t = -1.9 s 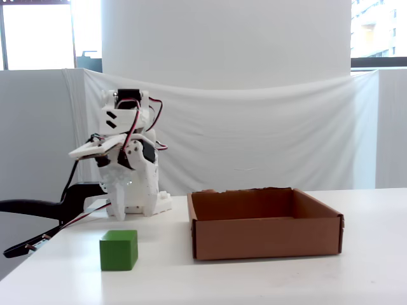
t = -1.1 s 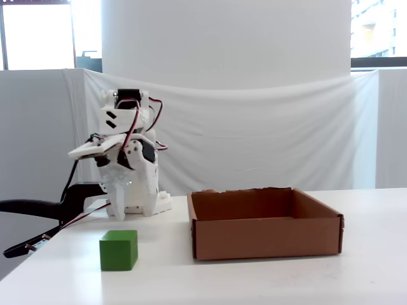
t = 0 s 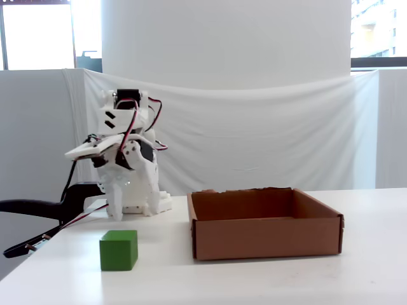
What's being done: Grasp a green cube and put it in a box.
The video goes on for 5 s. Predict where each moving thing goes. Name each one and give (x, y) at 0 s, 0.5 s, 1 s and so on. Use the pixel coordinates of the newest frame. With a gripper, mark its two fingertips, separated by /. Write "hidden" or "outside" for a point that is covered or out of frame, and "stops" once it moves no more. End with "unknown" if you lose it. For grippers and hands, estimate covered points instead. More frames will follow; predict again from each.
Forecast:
green cube: (119, 250) (119, 250) (119, 250) (119, 250) (119, 250) (119, 250) (118, 250) (118, 247) (123, 216) (160, 175) (213, 172)
gripper: (125, 242)/(139, 240) (112, 226)/(138, 223) (93, 222)/(127, 221) (94, 248)/(132, 246) (98, 271)/(132, 269) (103, 279)/(128, 277) (107, 281)/(121, 280) (110, 279)/(120, 278) (110, 250)/(120, 249) (147, 205)/(156, 204) (195, 198)/(204, 198)

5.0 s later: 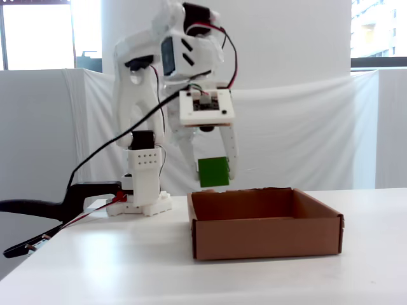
green cube: (213, 172) (222, 194) (232, 217) (235, 226) stops
gripper: (195, 198)/(204, 198) (220, 226)/(228, 225) (217, 236)/(230, 235) (206, 210)/(226, 208) (134, 197)/(151, 195) (120, 222)/(131, 221) (120, 243)/(131, 242) stops

